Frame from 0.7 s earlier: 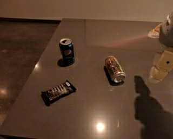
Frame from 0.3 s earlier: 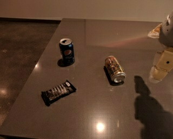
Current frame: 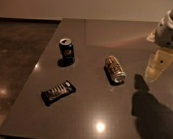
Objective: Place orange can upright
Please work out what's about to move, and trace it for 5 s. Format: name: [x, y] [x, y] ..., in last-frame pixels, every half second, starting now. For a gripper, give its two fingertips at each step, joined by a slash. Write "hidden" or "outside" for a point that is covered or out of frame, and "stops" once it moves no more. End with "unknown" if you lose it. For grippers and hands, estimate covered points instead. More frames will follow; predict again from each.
orange can: [115, 69] [115, 69] [115, 69] [115, 69] [115, 69] [115, 69] [115, 69] [115, 69] [115, 70] [114, 68] [114, 62]
robot gripper: [149, 80]/[148, 39] [131, 72]/[144, 44] [114, 68]/[139, 48] [101, 67]/[133, 53] [95, 67]/[130, 56] [92, 68]/[128, 59] [92, 69]/[128, 60] [94, 70]/[126, 62] [101, 70]/[122, 64] [106, 67]/[119, 63] [106, 62]/[118, 58]

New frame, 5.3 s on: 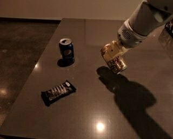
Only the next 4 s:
orange can: [114, 59] [111, 57] [109, 56] [109, 57] [108, 58] [108, 60] [108, 62] stops
robot gripper: [106, 60]/[117, 55] [104, 58]/[113, 52] [103, 56]/[111, 51] [103, 57]/[111, 51] [104, 60]/[111, 52] [104, 63]/[111, 54] [104, 66]/[111, 55] [104, 68]/[111, 56] [104, 67]/[112, 56]

